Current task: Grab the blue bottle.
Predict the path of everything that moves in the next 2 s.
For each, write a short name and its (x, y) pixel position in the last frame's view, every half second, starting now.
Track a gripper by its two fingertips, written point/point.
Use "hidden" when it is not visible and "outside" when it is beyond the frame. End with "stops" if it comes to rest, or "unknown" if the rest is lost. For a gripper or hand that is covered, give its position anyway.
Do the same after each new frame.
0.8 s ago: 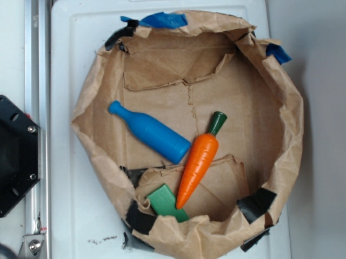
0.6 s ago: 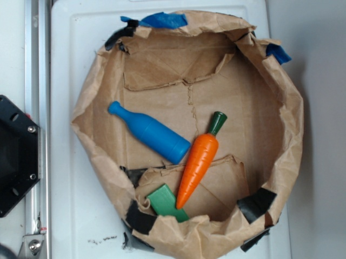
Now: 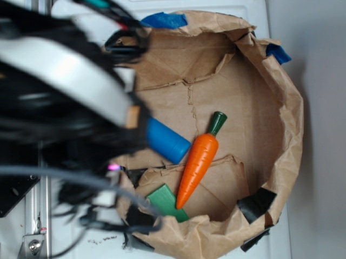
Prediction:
blue bottle: (154, 135) (156, 134) (168, 129) (180, 124) (192, 119)
orange toy carrot: (200, 160) (201, 160) (208, 163) (214, 165) (221, 168)
robot's right gripper: (119, 99)/(108, 171) (196, 90)/(178, 142) (179, 95)/(165, 138) (184, 104)/(172, 138) (211, 97)/(205, 138)

